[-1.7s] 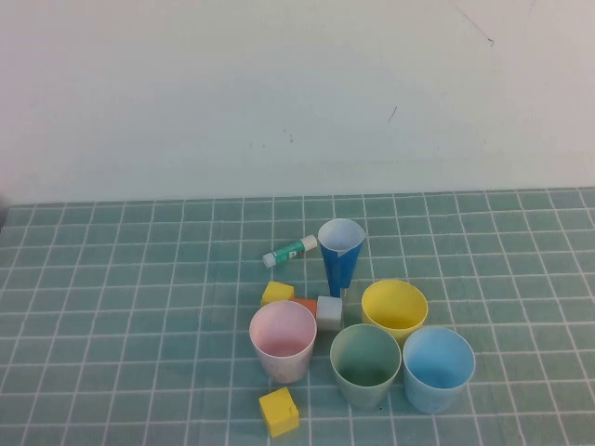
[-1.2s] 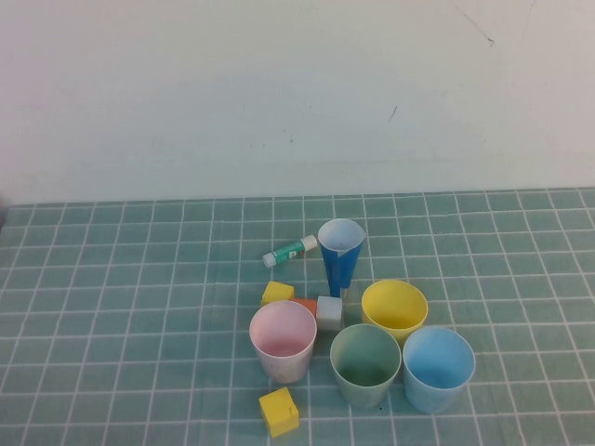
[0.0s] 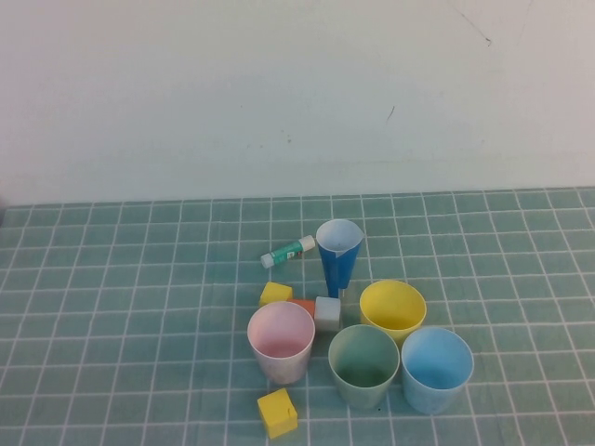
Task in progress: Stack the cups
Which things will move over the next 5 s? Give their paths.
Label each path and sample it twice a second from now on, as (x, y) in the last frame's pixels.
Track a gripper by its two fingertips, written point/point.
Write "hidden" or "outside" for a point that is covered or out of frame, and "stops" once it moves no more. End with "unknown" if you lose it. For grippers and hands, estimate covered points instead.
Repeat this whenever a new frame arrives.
pink cup: (283, 341) (283, 341) (283, 341) (281, 340) (275, 335) (279, 323) (325, 301) (354, 343) (366, 355) stops
robot's left gripper: outside (43, 381)/(43, 381) (181, 286)/(181, 286) (224, 291)/(261, 303) (238, 327)/(262, 334) (245, 289)/(246, 289) (318, 285)/(319, 286) (329, 321)/(330, 321) (322, 295)/(351, 311) (283, 251)/(284, 251) (190, 379)/(190, 379)
robot's right gripper: outside outside outside outside outside outside outside outside outside outside (576, 267)/(576, 267)

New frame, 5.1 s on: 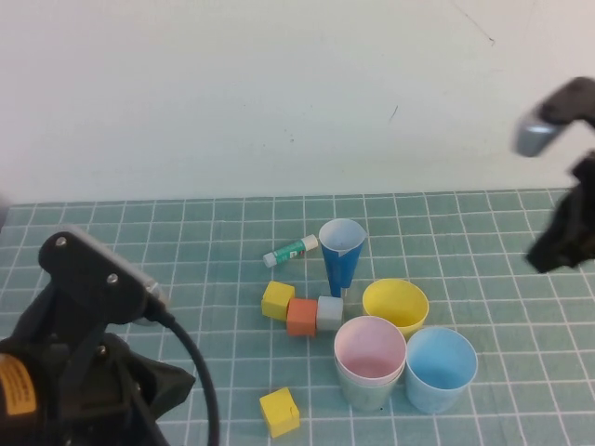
yellow cup: (394, 316) (394, 316) (394, 316) (395, 315) (399, 311) (451, 285) (459, 305) (449, 329) (453, 342) (452, 354) (455, 358)
light blue cup: (440, 369) (440, 369) (440, 369) (440, 369) (440, 369) (440, 369) (440, 369) (442, 361) (443, 365) (450, 368) (452, 371)
robot's left gripper: (183, 385)/(183, 386) (173, 390)/(173, 391) (165, 378)/(165, 379) (158, 378)/(158, 378) stops
robot's right gripper: (533, 261)/(533, 261) (437, 271)/(448, 261) (409, 281)/(422, 263) (403, 305)/(421, 287) (410, 295)/(411, 293) (473, 209)/(474, 208) (469, 296)/(470, 295) (463, 307)/(476, 291) (464, 309)/(477, 294) (469, 308)/(476, 300) (460, 336)/(485, 313)

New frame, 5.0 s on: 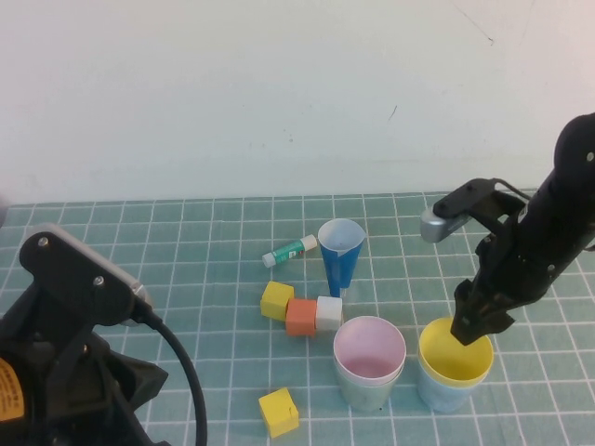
yellow cup: (455, 358) (476, 332) (484, 277) (413, 295) (376, 329) (371, 345) stops
light blue cup: (452, 371) (469, 345) (466, 293) (396, 311) (372, 345) (370, 356) stops
robot's left gripper: (154, 378)/(154, 378) (152, 381)/(153, 381) (149, 387)/(149, 387) (152, 393)/(152, 393) (150, 398)/(150, 398) (100, 408)/(101, 408) (14, 399)/(15, 399) stops
robot's right gripper: (460, 336)/(485, 313) (465, 366)/(475, 358) (500, 266)/(502, 264) (396, 288)/(397, 285) (385, 309)/(398, 290) (453, 264)/(453, 263) (544, 273)/(544, 273) (540, 298)/(540, 298) (550, 303)/(550, 303) outside outside

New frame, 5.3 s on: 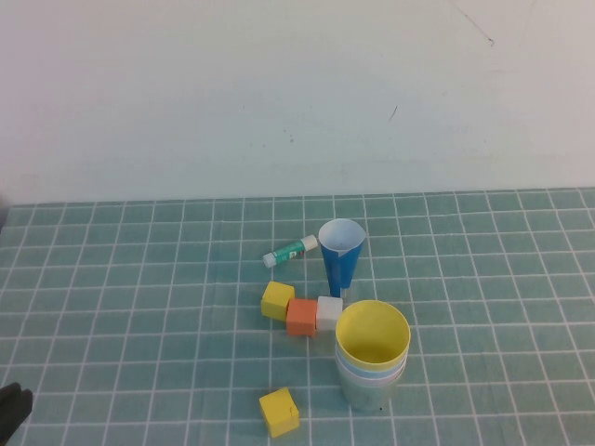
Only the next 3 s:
robot's left gripper: (15, 400)/(15, 400) (15, 400)/(15, 400) (17, 408)/(17, 408) outside outside stops

